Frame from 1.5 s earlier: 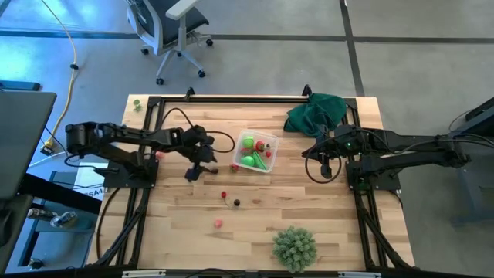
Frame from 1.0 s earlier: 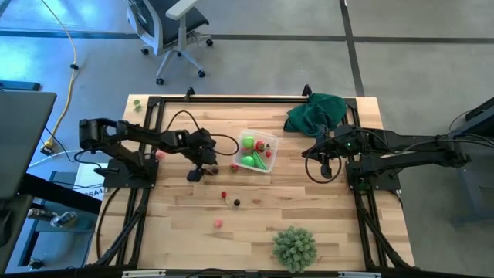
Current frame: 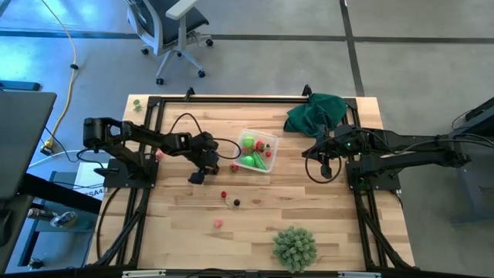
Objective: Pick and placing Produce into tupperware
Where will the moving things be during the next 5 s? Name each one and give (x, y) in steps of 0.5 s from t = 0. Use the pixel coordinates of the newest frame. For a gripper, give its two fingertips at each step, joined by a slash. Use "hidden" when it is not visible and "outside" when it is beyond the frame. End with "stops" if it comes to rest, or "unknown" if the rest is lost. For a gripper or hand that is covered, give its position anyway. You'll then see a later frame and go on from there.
red berry: (214, 171) (216, 173) (219, 175) (236, 163) (254, 150) (257, 148) stops
robot's left gripper: (217, 172)/(215, 177) (219, 172)/(217, 176) (224, 178)/(221, 182) (247, 162)/(244, 166) (263, 137)/(260, 142) (258, 143)/(256, 147) (253, 147)/(251, 151) (253, 147)/(251, 151) (254, 146)/(250, 152) (251, 149)/(246, 155) (227, 156)/(223, 160)

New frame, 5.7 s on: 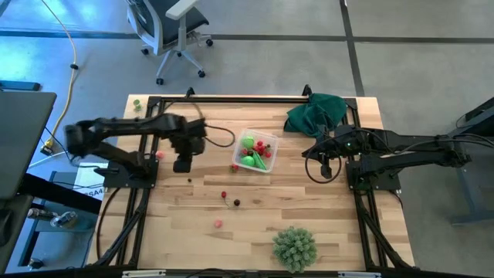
robot's left gripper: (191, 157)/(191, 163) (192, 164)/(190, 170) (192, 177)/(190, 182) (190, 178)/(188, 184) (191, 176)/(189, 182) (192, 172)/(191, 178) (191, 170)/(191, 173) (192, 170)/(192, 173) (207, 163)/(207, 166) (236, 138)/(235, 141) (252, 136)/(251, 139)

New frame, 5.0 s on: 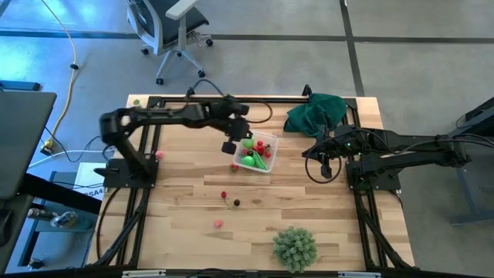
robot's left gripper: (252, 136)/(251, 139) (248, 146)/(247, 148) (246, 146)/(245, 150) (248, 144)/(245, 150) (225, 145)/(222, 151) (235, 151)/(232, 157) (243, 152)/(240, 158) (241, 153)/(239, 159) (233, 158)/(230, 164) (231, 164)/(225, 167) (236, 165)/(229, 167)

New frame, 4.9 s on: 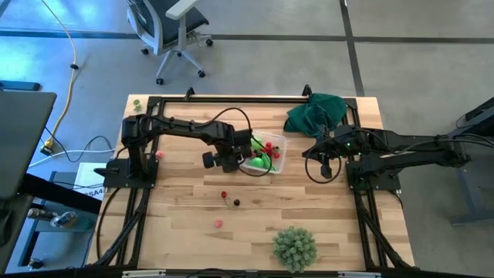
robot's left gripper: (234, 164)/(227, 165) (238, 166)/(231, 166) (229, 162)/(223, 163) (225, 158)/(221, 164) (223, 149)/(221, 156) (220, 148)/(218, 155) (210, 153)/(211, 161) (220, 171)/(218, 179) stops

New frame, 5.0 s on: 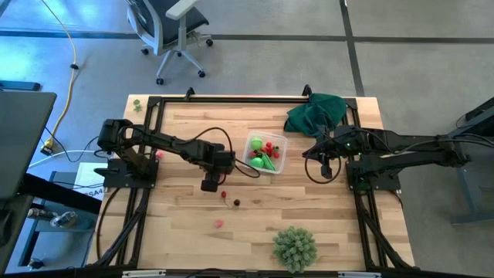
robot's left gripper: (220, 169)/(218, 176) (216, 171)/(214, 178) (216, 161)/(212, 167) (221, 165)/(215, 169) (221, 173)/(214, 174) (223, 178)/(216, 178) (224, 180)/(217, 180) (223, 174)/(217, 176) (221, 171)/(214, 175) (226, 172)/(220, 175) (227, 172)/(221, 176)

